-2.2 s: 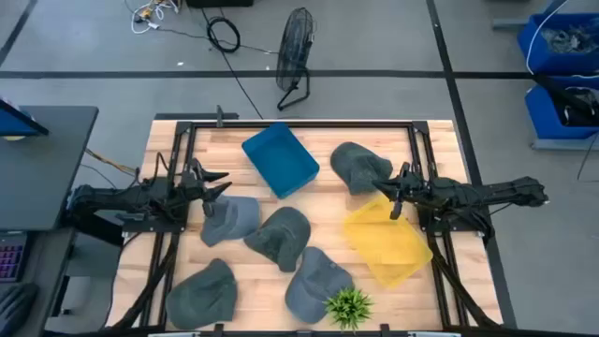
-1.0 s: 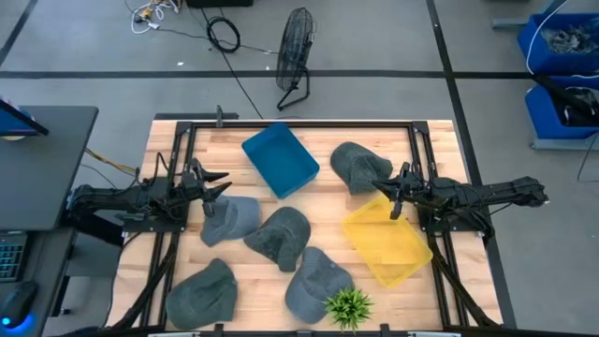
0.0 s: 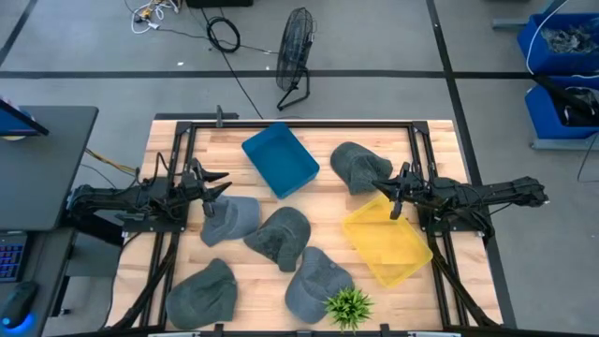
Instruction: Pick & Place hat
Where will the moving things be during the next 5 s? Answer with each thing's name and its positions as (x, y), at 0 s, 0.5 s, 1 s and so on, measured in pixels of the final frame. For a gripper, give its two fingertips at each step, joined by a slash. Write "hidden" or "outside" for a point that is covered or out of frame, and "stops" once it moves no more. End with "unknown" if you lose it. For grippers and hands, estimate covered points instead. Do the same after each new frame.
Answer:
robot's left gripper: (229, 174)/(231, 182) (229, 174)/(231, 182) (229, 174)/(231, 182) (229, 174)/(231, 182) (226, 170)/(229, 178) (221, 165)/(224, 173) (221, 167)/(223, 176) (213, 157)/(215, 166) (247, 173)/(249, 182) stops

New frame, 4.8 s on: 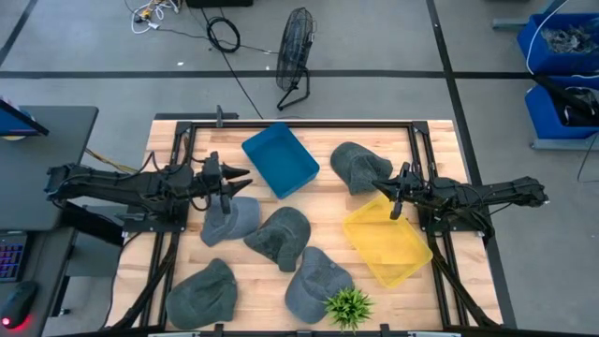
light blue-grey cap: (230, 218) (230, 218) (230, 218) (230, 218) (230, 218) (230, 218) (227, 217) (249, 176) (266, 157) (279, 144) (278, 155)
robot's left gripper: (250, 172)/(252, 180) (250, 172)/(252, 180) (247, 166)/(249, 175) (249, 187)/(251, 195) (219, 201)/(226, 204) (225, 212)/(232, 215) (228, 215)/(229, 215) (248, 179)/(248, 180) (272, 142)/(273, 143) (278, 148)/(278, 148) (277, 158)/(277, 159)
robot's right gripper: (372, 183)/(372, 183) (372, 183)/(372, 183) (375, 175)/(375, 175) (380, 174)/(381, 172) (377, 184)/(379, 173) (372, 190)/(373, 180) stops

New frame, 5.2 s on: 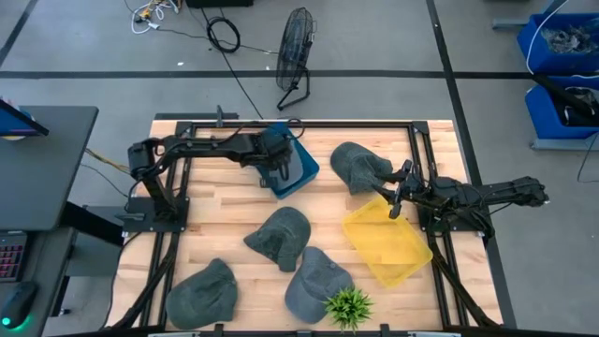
dark green cap: (359, 168) (359, 168) (359, 168) (359, 168) (359, 168) (359, 168) (359, 167) (358, 165) (357, 155) (363, 171) (377, 210)
robot's left gripper: (273, 162)/(273, 162) (270, 151)/(271, 154) (277, 165)/(277, 170) (276, 179)/(275, 185) (257, 176)/(257, 182) (272, 191)/(272, 196) stops
robot's right gripper: (371, 186)/(374, 176) (371, 186)/(373, 177) (370, 192)/(371, 183) (374, 190)/(374, 180) (359, 195)/(359, 184) (358, 189)/(362, 180) (353, 170)/(361, 166) (353, 171)/(361, 169) (351, 160)/(352, 160) (372, 172)/(372, 172) (395, 220)/(395, 220)

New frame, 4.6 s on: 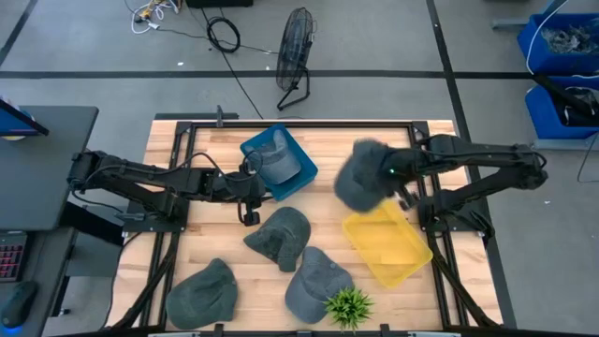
dark green cap: (365, 176) (380, 218) (379, 221) (381, 248) (373, 253) (371, 233) (370, 213) stops
yellow plastic tray: (387, 241) (387, 241) (387, 242) (375, 254) (373, 256) (376, 239) (379, 223) stops
robot's left gripper: (272, 191)/(273, 197) (272, 191)/(273, 197) (272, 191)/(273, 197) (272, 191)/(273, 196) (272, 191)/(273, 196) (272, 190)/(273, 196) (272, 190)/(273, 196) (272, 189)/(273, 194) (275, 186)/(276, 192) (277, 197)/(278, 202) (270, 221)/(271, 229)
robot's right gripper: (379, 187)/(379, 186) (391, 221)/(391, 221) (395, 225)/(394, 225) (400, 250)/(399, 250) (388, 256)/(387, 255) (379, 236)/(375, 233) (384, 208)/(380, 206) (390, 200)/(387, 196) (371, 207)/(369, 202) (359, 209)/(358, 204) (349, 205)/(348, 200)

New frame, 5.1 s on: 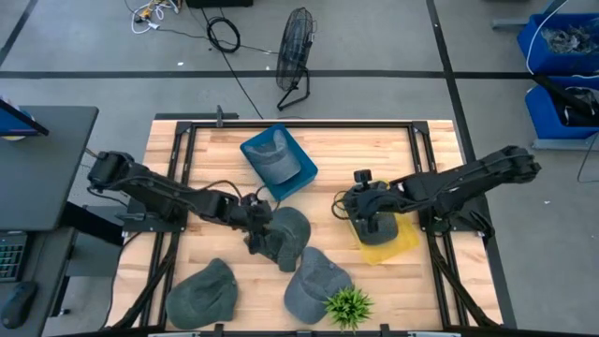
dark green cap: (280, 238) (279, 236) (287, 228) (306, 205) (309, 203) (307, 208) (305, 212) (310, 198) (338, 184) (359, 192) (370, 215)
robot's left gripper: (269, 224)/(271, 233) (267, 222)/(268, 229) (274, 216)/(274, 217) (294, 185)/(294, 186) (301, 187)/(301, 188) (302, 195)/(301, 196) (305, 188)/(305, 189) (308, 176)/(306, 182) (307, 168)/(305, 176) (304, 159)/(303, 166) (304, 158)/(303, 166)
robot's right gripper: (346, 205)/(345, 200) (337, 201)/(337, 196) (344, 182)/(344, 177) (344, 207)/(342, 201) (338, 200)/(334, 189) (335, 204)/(331, 195) (331, 213)/(327, 205) (331, 204)/(331, 204) (363, 173)/(363, 173) (382, 199)/(382, 198) (406, 214)/(406, 214)

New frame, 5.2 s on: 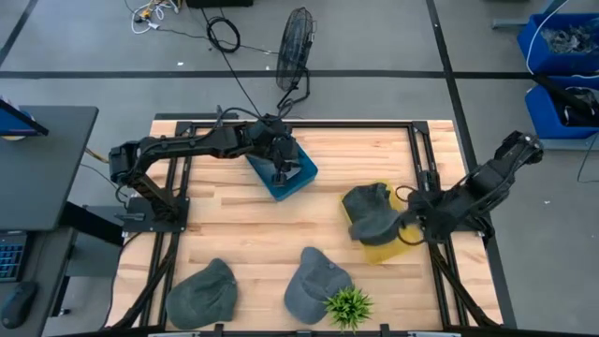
dark green cap: (376, 226) (370, 205) (366, 213) (368, 212) (372, 221) (368, 215) (365, 199) (362, 197) (360, 201) stops
yellow plastic tray: (379, 223) (379, 223) (374, 219) (372, 214) stops
robot's left gripper: (304, 158)/(303, 166) (304, 158)/(303, 166) (304, 158)/(303, 166) (304, 158)/(303, 166) (302, 160)/(302, 167) (302, 160)/(301, 168) (302, 160)/(301, 167) (302, 160)/(301, 167) (303, 160)/(303, 168) (341, 197)/(338, 204) (351, 198)/(350, 201)
robot's right gripper: (409, 211)/(409, 211) (402, 200)/(402, 199) (394, 223)/(394, 216) (402, 235)/(402, 223) (401, 239)/(401, 228) (391, 225)/(393, 213) (392, 204)/(392, 203) (385, 200)/(386, 196) (386, 215)/(387, 205) stops

